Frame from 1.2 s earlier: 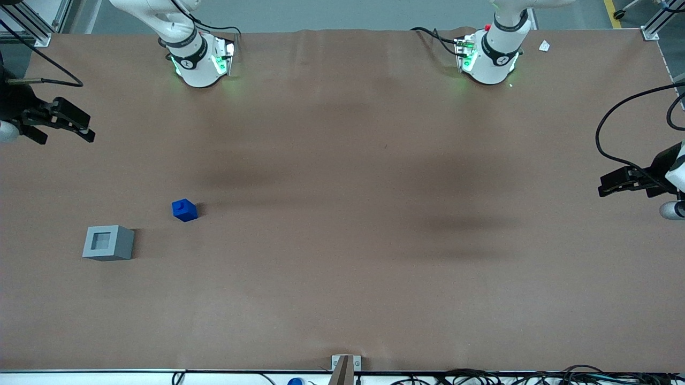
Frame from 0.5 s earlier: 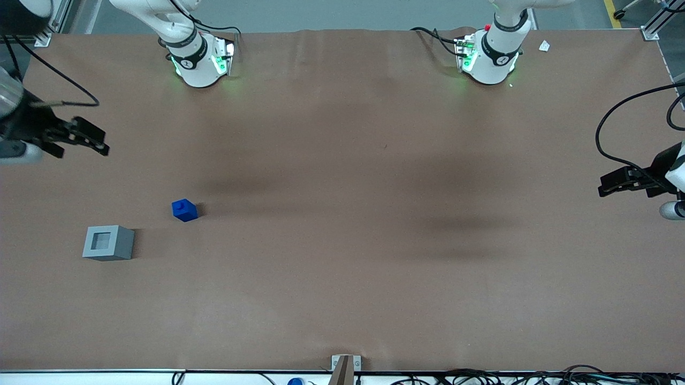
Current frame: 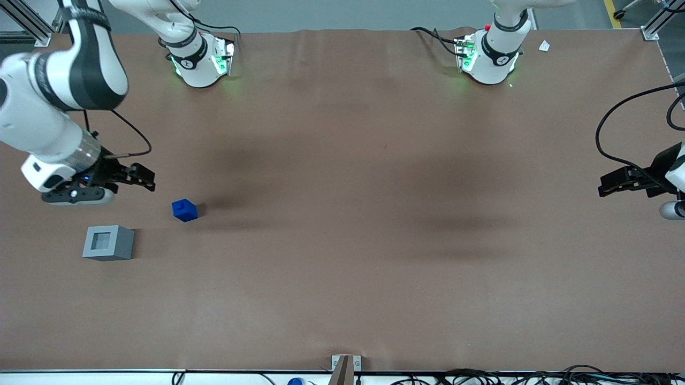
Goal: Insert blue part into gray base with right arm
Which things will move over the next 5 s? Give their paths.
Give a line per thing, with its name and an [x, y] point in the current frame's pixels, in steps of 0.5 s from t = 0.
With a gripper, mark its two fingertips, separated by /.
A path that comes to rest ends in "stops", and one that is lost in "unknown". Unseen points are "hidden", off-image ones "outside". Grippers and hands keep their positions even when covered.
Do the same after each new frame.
blue block part: [184, 210] [184, 210] [184, 210] [184, 210] [168, 211] [117, 213] [55, 217] [68, 229] [74, 231] [83, 236] [89, 237]
gripper: [119, 190]/[153, 188] [146, 208]/[177, 204] [162, 214]/[189, 208] [169, 210]/[192, 205] [170, 210]/[185, 207] [80, 199]/[98, 199] [45, 212]/[63, 214] [58, 225]/[75, 227] [63, 227]/[80, 227] [70, 234]/[87, 234] [77, 234]/[94, 234]

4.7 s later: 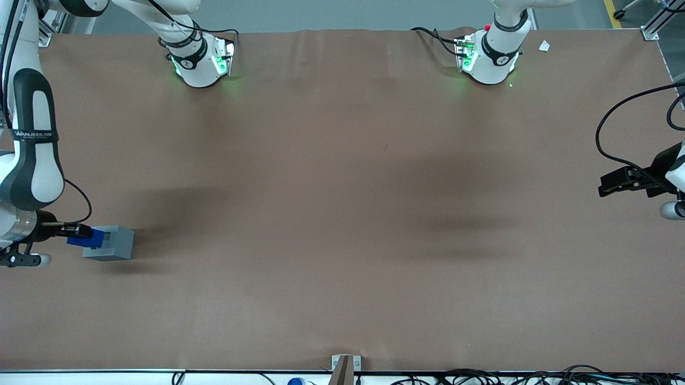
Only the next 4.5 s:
gripper: [74, 234]/[91, 234] [77, 234]/[94, 234] [77, 234]/[94, 234] [77, 234]/[94, 234] [78, 235]/[95, 235] [80, 236]/[97, 236] [84, 237]/[100, 237] [78, 236]/[105, 236] [41, 208]/[74, 209] [2, 147]/[40, 149]

